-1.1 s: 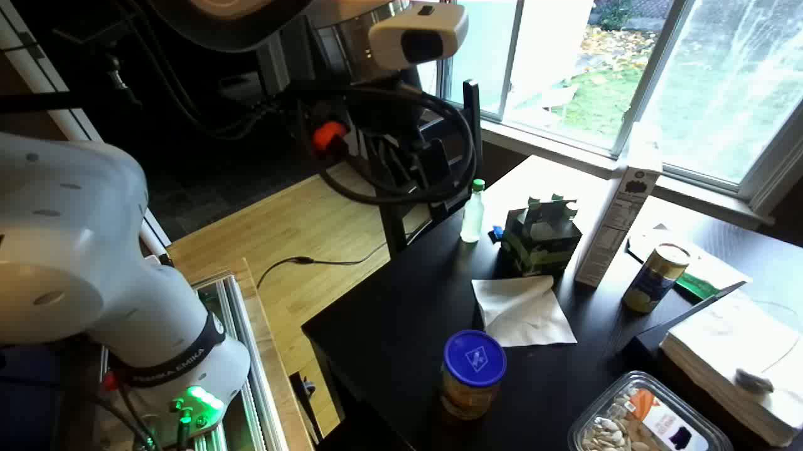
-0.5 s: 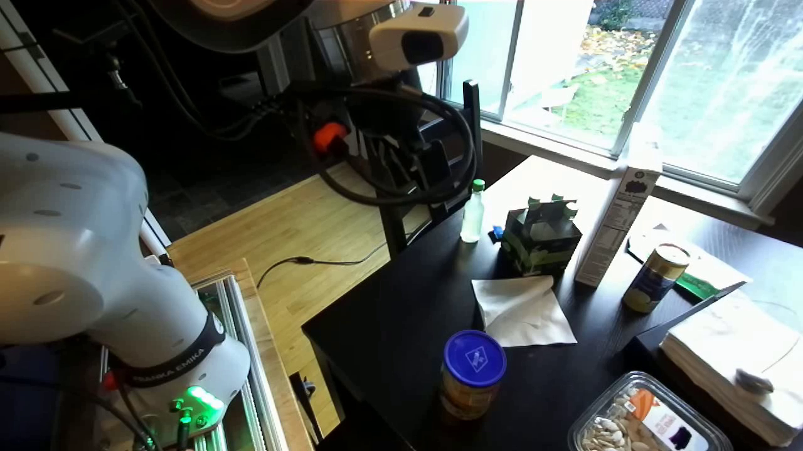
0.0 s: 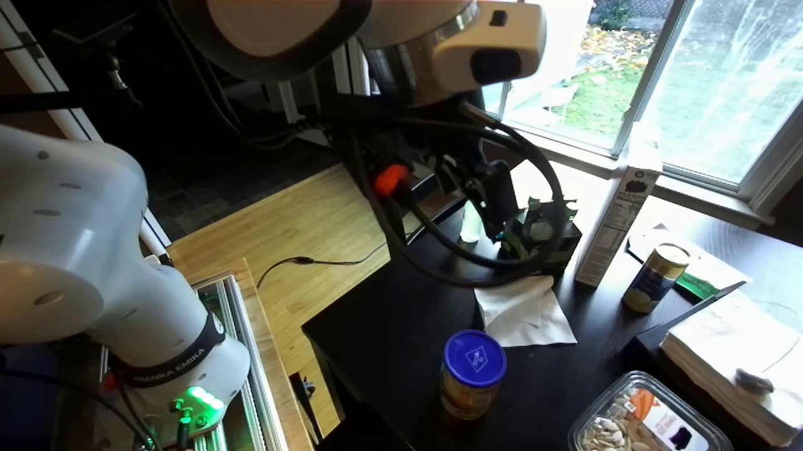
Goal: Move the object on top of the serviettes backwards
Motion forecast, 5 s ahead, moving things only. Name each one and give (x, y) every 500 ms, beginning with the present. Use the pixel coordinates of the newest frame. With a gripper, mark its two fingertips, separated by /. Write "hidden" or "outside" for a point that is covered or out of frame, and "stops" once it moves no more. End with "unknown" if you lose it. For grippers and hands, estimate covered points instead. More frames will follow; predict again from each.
small grey oval object: (754, 381) (754, 381) (754, 381) (754, 381) (754, 381) (754, 381) (754, 381) (754, 381) (754, 375) (753, 362) (753, 348)
black robot gripper: (497, 238)/(450, 195) (603, 272)/(552, 226) (690, 294)/(635, 246) (720, 308)/(664, 260) (742, 330)/(686, 279) (749, 347)/(699, 296) (752, 355)/(708, 307) (770, 369)/(729, 318) (784, 375)/(747, 323) (793, 368)/(761, 320) (802, 362)/(774, 317)

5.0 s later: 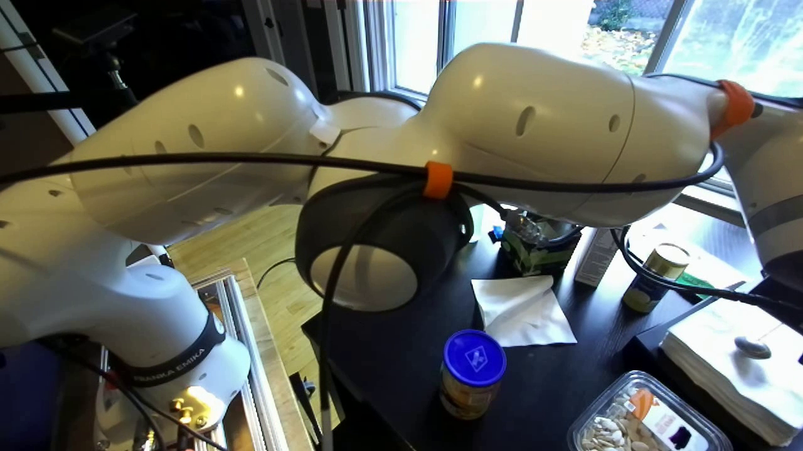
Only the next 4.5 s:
small grey oval object: (753, 348) (768, 350) (769, 349) (773, 337) (769, 346) (765, 351) stops
black robot gripper: (802, 362)/(774, 317) (801, 370)/(780, 323) (793, 375)/(773, 328) (788, 367)/(771, 322) (784, 371)/(769, 325) (790, 348)/(765, 310) (770, 306)/(730, 274) (672, 266)/(627, 219) (615, 241)/(581, 197) (610, 242)/(575, 199)

